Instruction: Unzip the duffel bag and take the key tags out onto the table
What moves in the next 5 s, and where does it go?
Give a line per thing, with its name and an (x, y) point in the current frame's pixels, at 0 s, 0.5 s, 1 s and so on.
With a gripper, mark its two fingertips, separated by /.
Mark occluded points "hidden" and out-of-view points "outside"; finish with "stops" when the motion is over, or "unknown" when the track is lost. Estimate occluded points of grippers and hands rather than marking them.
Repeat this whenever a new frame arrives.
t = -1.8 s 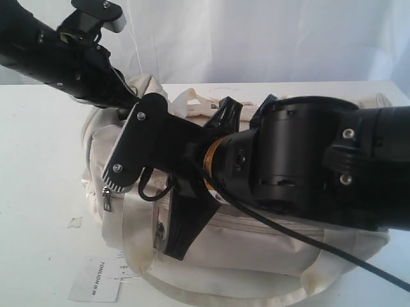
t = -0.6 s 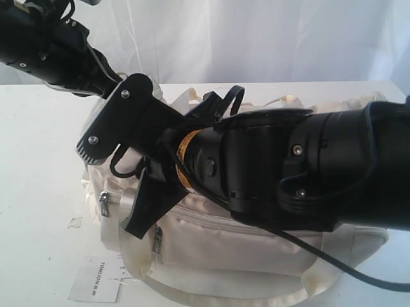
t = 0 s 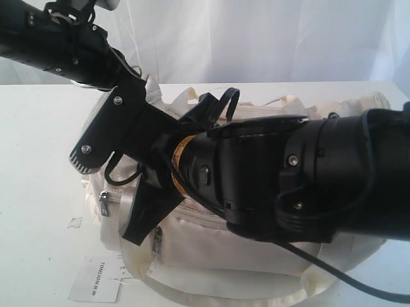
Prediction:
beige duffel bag: (242, 191) (243, 190) (243, 190) (243, 191) (243, 191) (243, 191) (244, 186) (244, 176) (245, 169) (245, 181) (245, 184)
left gripper: (146, 82)/(141, 88) (167, 72)/(163, 81) (170, 65)/(164, 75) (130, 55)/(121, 66) (70, 99)/(47, 115) (61, 162)/(17, 189) (69, 169)/(19, 201) (72, 167)/(22, 197) (75, 170)/(21, 198) stops
right gripper: (138, 147)/(143, 142) (138, 152)/(143, 147) (138, 155)/(143, 149) (136, 164)/(141, 159) (162, 178)/(167, 171) (199, 184)/(204, 178) (204, 157)/(210, 155) (245, 74)/(252, 73) (263, 43)/(272, 41) (239, 40)/(248, 39) (252, 40)/(274, 32)

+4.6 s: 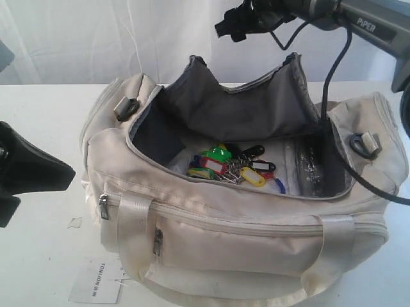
ring of colorful key tags: (234, 168) (234, 168) (234, 168) (234, 168) (234, 168) (234, 170) (234, 172) (235, 163) (242, 140) (249, 112) (231, 105)
left gripper: (75, 173)/(20, 201) (75, 173)/(20, 201) (75, 172)/(20, 201) (75, 171)/(21, 201) (76, 171)/(21, 201) (76, 171)/(21, 201) (76, 171)/(21, 201) (76, 171)/(21, 201) (76, 171)/(21, 201) (76, 171)/(21, 201) (34, 154)/(8, 175)
right gripper: (233, 40)/(242, 38) (257, 40)/(282, 31) (242, 69)/(265, 61) (228, 97)/(248, 90) (213, 125)/(231, 120) (220, 169)/(247, 160) (229, 175)/(243, 170) (236, 150)/(246, 146) (240, 106)/(252, 101) (247, 63)/(261, 57) (231, 43)/(247, 36)

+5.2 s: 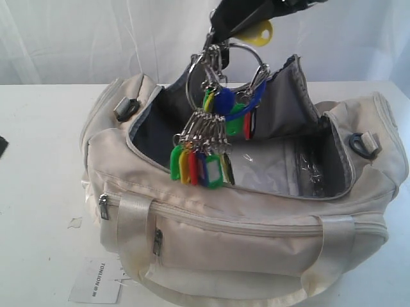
ring of colorful key tags: (219, 109) (128, 167) (56, 219) (64, 269) (76, 255) (74, 259) (73, 263) stops
right gripper: (218, 42)/(234, 35) (116, 103)/(134, 96) (32, 169)/(51, 161) (54, 226)/(70, 220) (105, 205)/(119, 201) (88, 214)/(113, 203) (70, 223)/(108, 205) (125, 188)/(154, 172) (198, 142)/(213, 130) (208, 136)/(221, 125) (208, 136)/(221, 125)

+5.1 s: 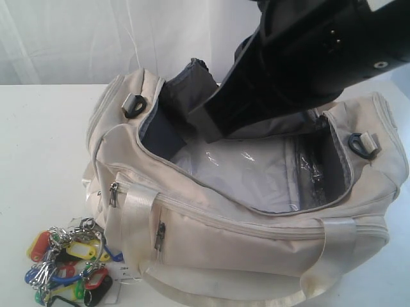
right gripper: (208, 136)/(221, 125) (208, 136)/(220, 125) (206, 133)/(219, 123) (204, 131)/(217, 121) (204, 131)/(217, 121) stops

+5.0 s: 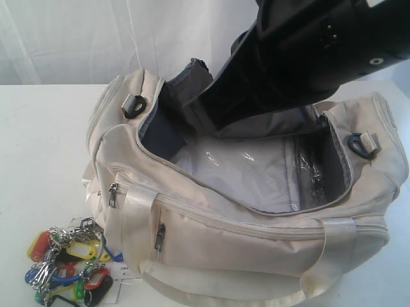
right gripper: (202, 129)/(215, 119) (202, 129)/(215, 119) (204, 127)/(217, 117) (217, 115)/(229, 105) outside outside outside outside outside outside outside

